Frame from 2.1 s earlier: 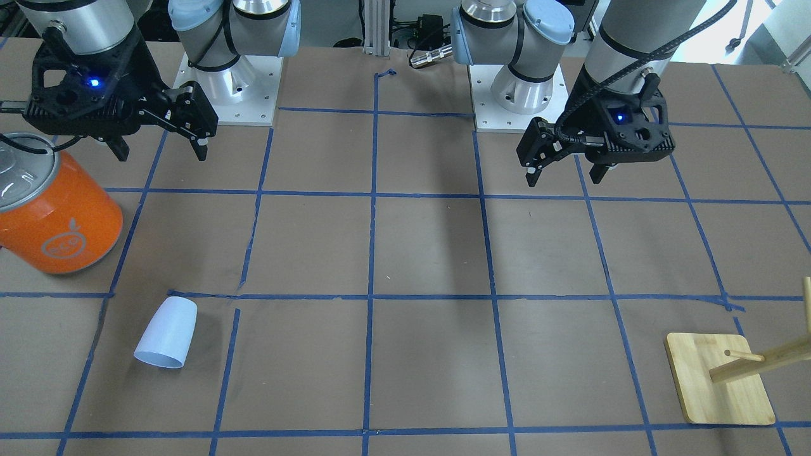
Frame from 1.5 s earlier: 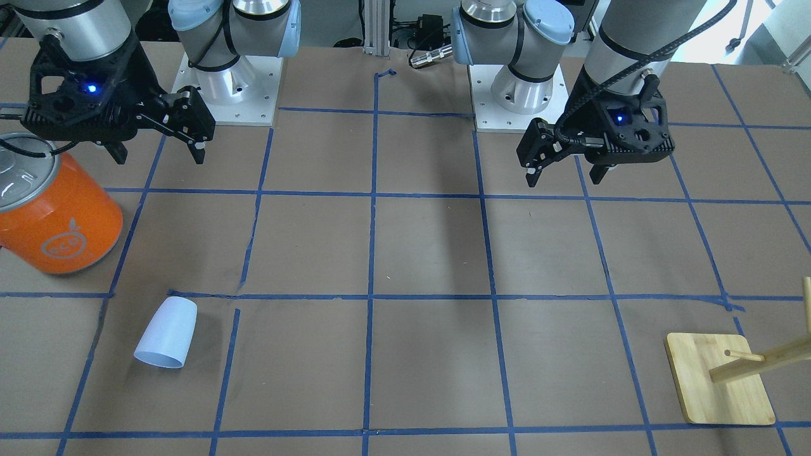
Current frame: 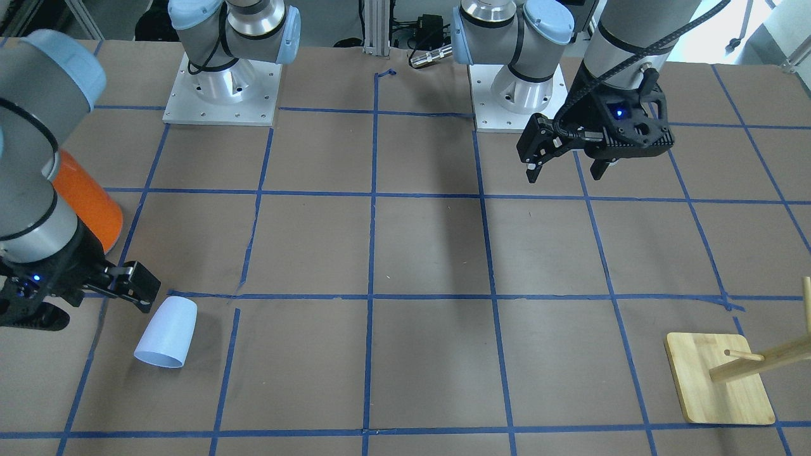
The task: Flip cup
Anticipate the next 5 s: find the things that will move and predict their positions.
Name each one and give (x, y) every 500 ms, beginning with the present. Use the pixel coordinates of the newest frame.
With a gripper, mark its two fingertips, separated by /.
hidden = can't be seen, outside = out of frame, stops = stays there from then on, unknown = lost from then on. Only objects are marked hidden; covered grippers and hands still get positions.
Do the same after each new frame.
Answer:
light blue cup: (167, 333) (167, 333) (167, 333) (167, 333) (167, 333) (175, 331) (199, 326) (224, 320) (265, 310) (342, 292) (364, 293)
robot's right gripper: (147, 305)/(84, 300) (170, 344)/(115, 339) (180, 358)/(127, 353) (186, 355)/(134, 351) (193, 349)/(143, 345) (194, 348)/(147, 344) (191, 348)/(165, 346) (195, 339)/(180, 339) (284, 316)/(270, 322) (357, 288)/(349, 299) (383, 286)/(383, 299)

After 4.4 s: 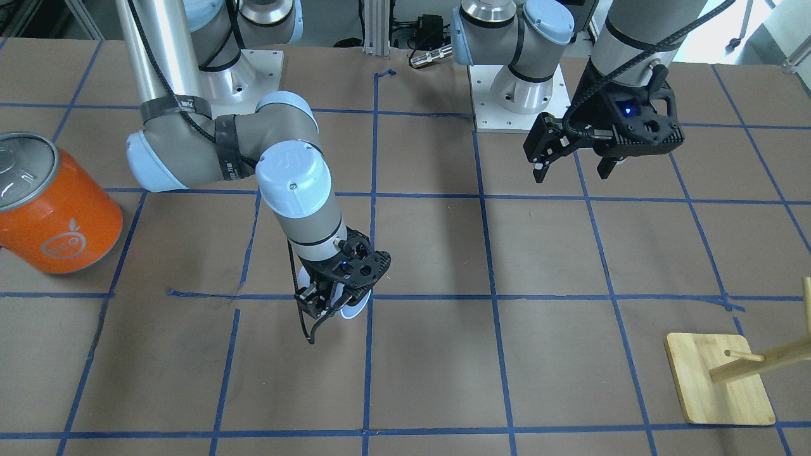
light blue cup: (338, 291) (361, 293) (383, 294) (394, 295) (396, 295) (408, 294) stops
robot's left gripper: (598, 175)/(539, 179) (601, 174)/(543, 179) (600, 174)/(542, 179) (600, 175)/(542, 179) (600, 175)/(542, 180) (598, 180)/(540, 184) (606, 181)/(550, 187) (602, 189)/(547, 195) (598, 199)/(543, 205) (552, 244)/(503, 246) (492, 287)/(448, 287)
robot's right gripper: (352, 290)/(343, 301) (378, 285)/(377, 298) (405, 289)/(407, 300) (408, 289)/(409, 300) (407, 285)/(409, 302) (407, 276)/(409, 308) (406, 271)/(409, 312) (404, 268)/(406, 309) (389, 246)/(385, 291) (334, 242)/(304, 289) (271, 237)/(212, 272)

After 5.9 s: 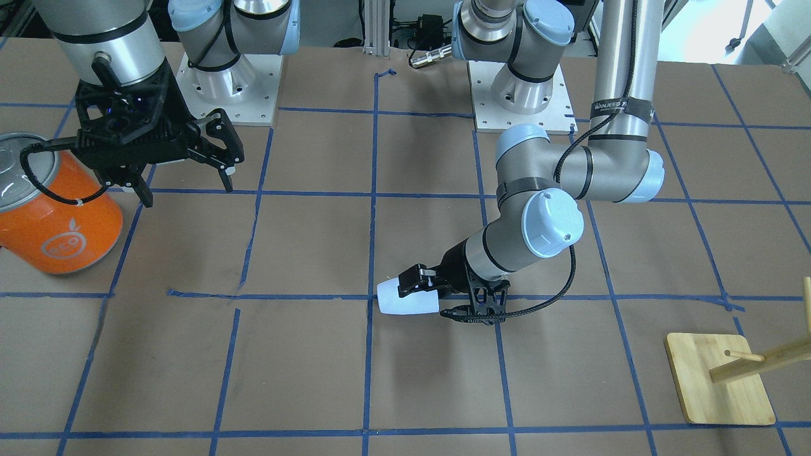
light blue cup: (408, 294) (424, 304) (444, 314) (504, 327) (582, 343) (588, 354) (584, 361) stops
robot's left gripper: (439, 292)/(400, 292) (422, 297)/(411, 296) (434, 310)/(431, 310) (491, 326)/(488, 326) (571, 341)/(568, 341) (575, 356)/(572, 355) (571, 364)/(569, 364) (572, 364)/(565, 364) (596, 346)/(552, 345) (625, 263)/(563, 264) (604, 179)/(543, 177)
robot's right gripper: (227, 188)/(155, 202) (212, 172)/(139, 176) (203, 169)/(128, 169) (200, 170)/(126, 169) (202, 164)/(131, 159) stops

